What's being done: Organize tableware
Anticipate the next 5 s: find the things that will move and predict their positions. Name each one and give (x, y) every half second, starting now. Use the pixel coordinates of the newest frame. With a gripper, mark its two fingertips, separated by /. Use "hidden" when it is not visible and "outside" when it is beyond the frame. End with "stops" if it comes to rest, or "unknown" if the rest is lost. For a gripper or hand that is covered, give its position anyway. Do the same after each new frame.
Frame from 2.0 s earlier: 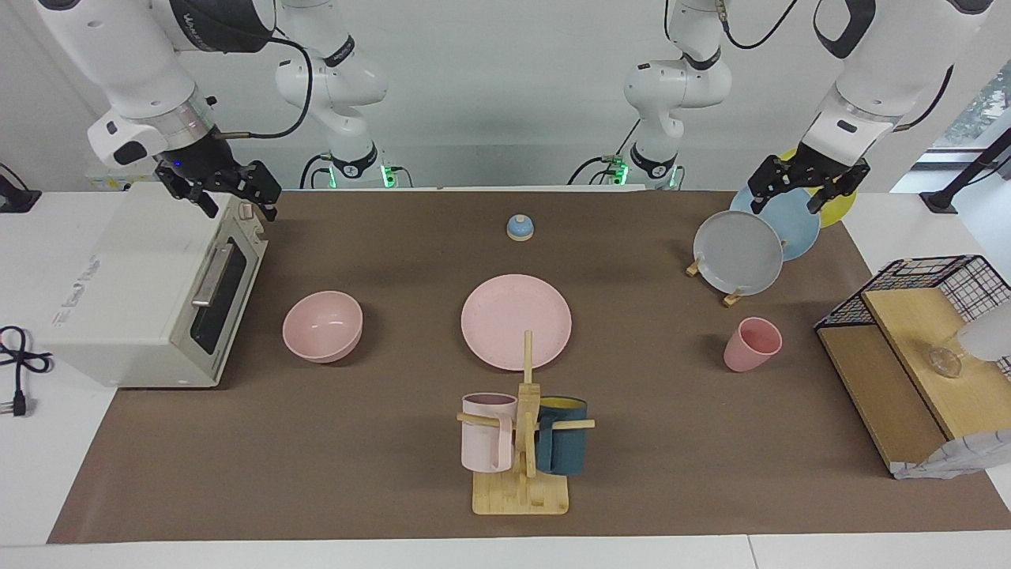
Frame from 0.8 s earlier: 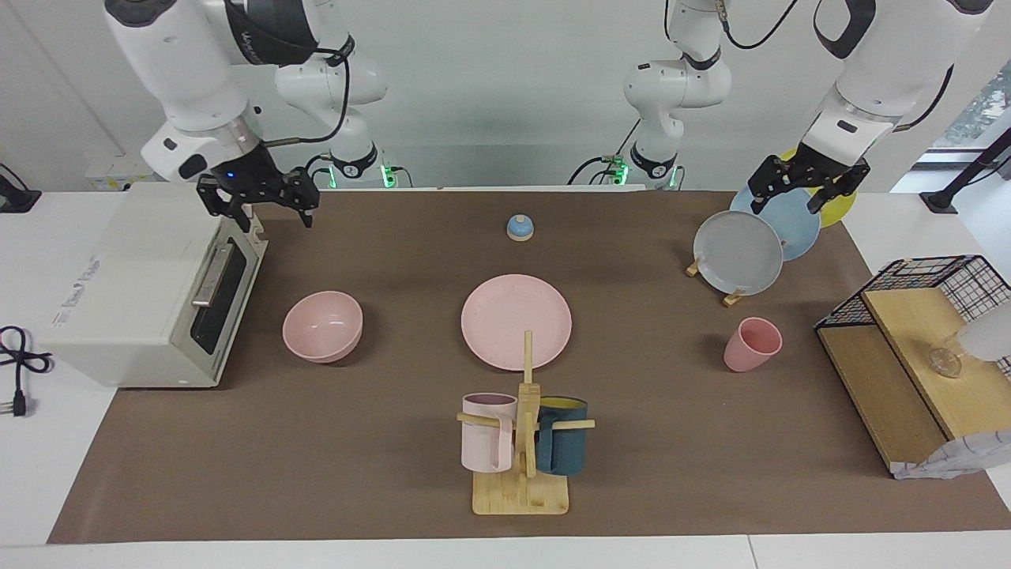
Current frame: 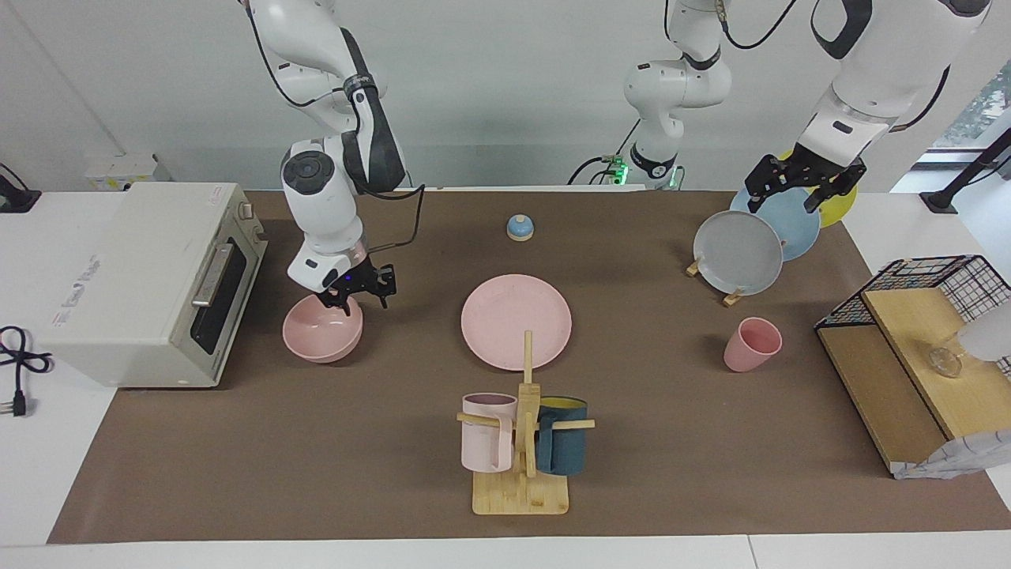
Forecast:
pink bowl: (322, 327) (322, 327) (322, 327) (322, 326) (390, 299) (492, 288) (521, 298) (520, 307) stops
pink handleless cup: (752, 345) (752, 345) (752, 345) (752, 345) (752, 345) (752, 345) (752, 345) (752, 345) (752, 345) (750, 340) (726, 297)
robot's left gripper: (755, 209)/(808, 208) (756, 209)/(808, 208) (756, 209)/(808, 208) (754, 210)/(807, 209) (756, 215)/(809, 214) (735, 304)/(783, 303) (719, 327)/(764, 324) (717, 335)/(761, 331) (717, 343)/(751, 340) (735, 343)/(737, 343) (727, 315)/(729, 314)
robot's right gripper: (348, 313)/(384, 305) (353, 315)/(371, 311) (353, 316)/(366, 312) (358, 315)/(359, 315) (420, 290)/(422, 289) (547, 279)/(549, 279) (553, 298)/(554, 298) (552, 306)/(553, 306) (552, 306)/(557, 306) (523, 303)/(555, 304) (377, 259)/(434, 261)

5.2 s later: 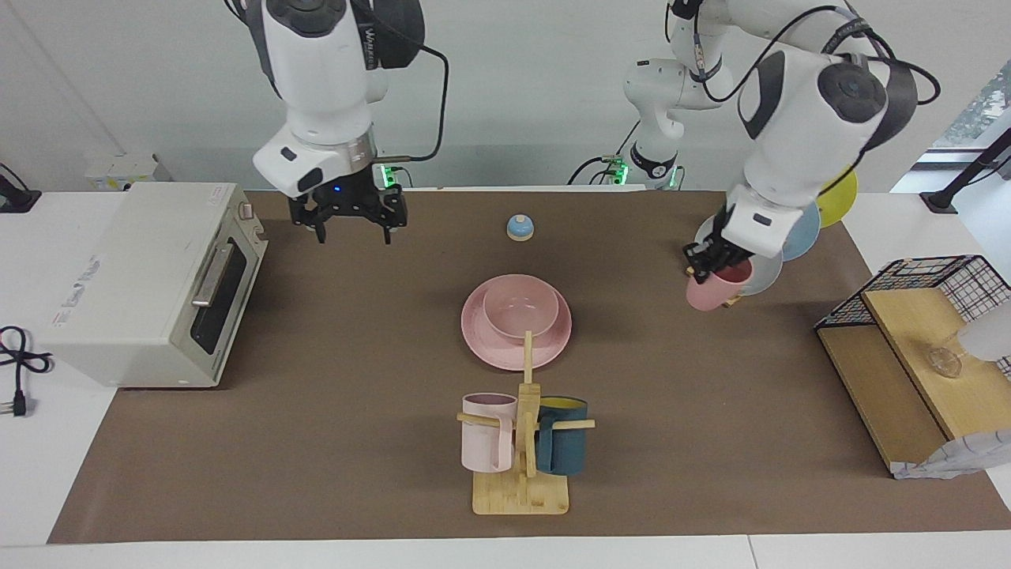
pink handleless cup: (719, 283) (603, 276) (545, 294) (532, 306) (524, 307) stops
robot's left gripper: (700, 282)/(703, 281) (549, 267)/(551, 266) (525, 299)/(527, 298) (511, 311)/(514, 310) (504, 315)/(506, 315) (498, 321)/(525, 313) (596, 283)/(641, 267) (745, 227)/(796, 216) (754, 206)/(805, 201) (740, 208)/(789, 204) (748, 204)/(799, 200)
robot's right gripper: (326, 239)/(386, 241) (261, 230)/(319, 230) (234, 238)/(290, 241) (235, 241)/(289, 243) (229, 230)/(283, 233) (225, 225)/(280, 227) (216, 224)/(272, 227) stops

